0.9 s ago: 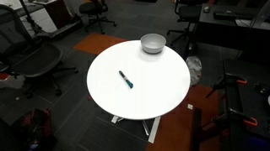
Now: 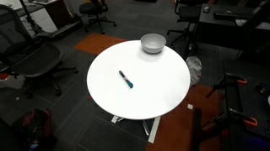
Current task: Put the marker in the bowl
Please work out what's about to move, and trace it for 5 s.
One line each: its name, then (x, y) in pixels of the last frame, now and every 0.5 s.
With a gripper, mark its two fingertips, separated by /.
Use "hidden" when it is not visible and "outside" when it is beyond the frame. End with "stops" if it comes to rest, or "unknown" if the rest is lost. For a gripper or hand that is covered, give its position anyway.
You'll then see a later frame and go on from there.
gripper: (243, 28)/(260, 50) (184, 31)/(178, 44) (156, 47)/(144, 58) (141, 55)/(125, 62) (133, 64)/(117, 71) (134, 68)/(119, 74) (134, 69)/(120, 75) (135, 70)/(121, 76) (134, 72)/(121, 78) (130, 76)/(125, 78) (128, 78)/(125, 79)

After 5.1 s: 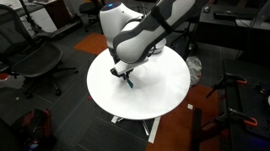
teal marker: (127, 79) (129, 61) (148, 28) (164, 6) (168, 3) (166, 7) (163, 13) (160, 20) (157, 27) (154, 31) (152, 39)
gripper: (127, 77)/(125, 79) (128, 58)/(125, 60) (147, 25)/(144, 26) (164, 3)/(160, 3) (167, 0)/(163, 1) (167, 6)/(164, 6) (164, 15)/(161, 16) (162, 23)/(159, 24) (158, 27)/(155, 28) (156, 31)/(153, 31) (156, 32)/(150, 33)

